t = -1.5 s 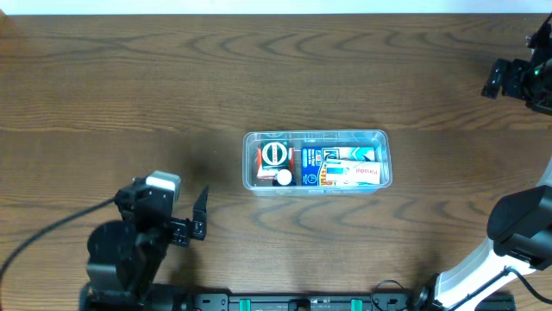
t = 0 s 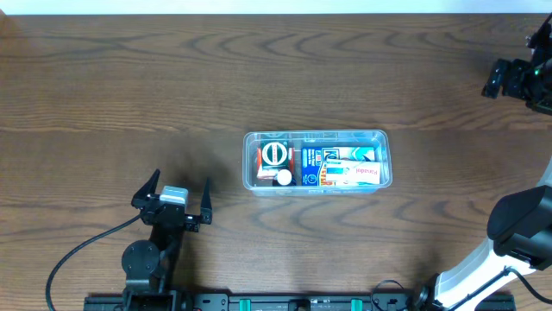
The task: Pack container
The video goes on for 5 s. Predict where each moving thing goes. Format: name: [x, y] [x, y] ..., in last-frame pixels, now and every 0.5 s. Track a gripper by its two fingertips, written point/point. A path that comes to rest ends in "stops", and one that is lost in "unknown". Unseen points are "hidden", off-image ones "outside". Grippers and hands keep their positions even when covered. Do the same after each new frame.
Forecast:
robot's right gripper: [485, 93]/[532, 107] [485, 93]/[532, 107] [485, 93]/[532, 107] [462, 79]/[515, 86] [408, 93]/[468, 79] [416, 134]/[477, 118] [413, 144]/[472, 132] [398, 168]/[449, 159] [395, 173]/[443, 165] [402, 175]/[451, 171] [404, 175]/[452, 171]

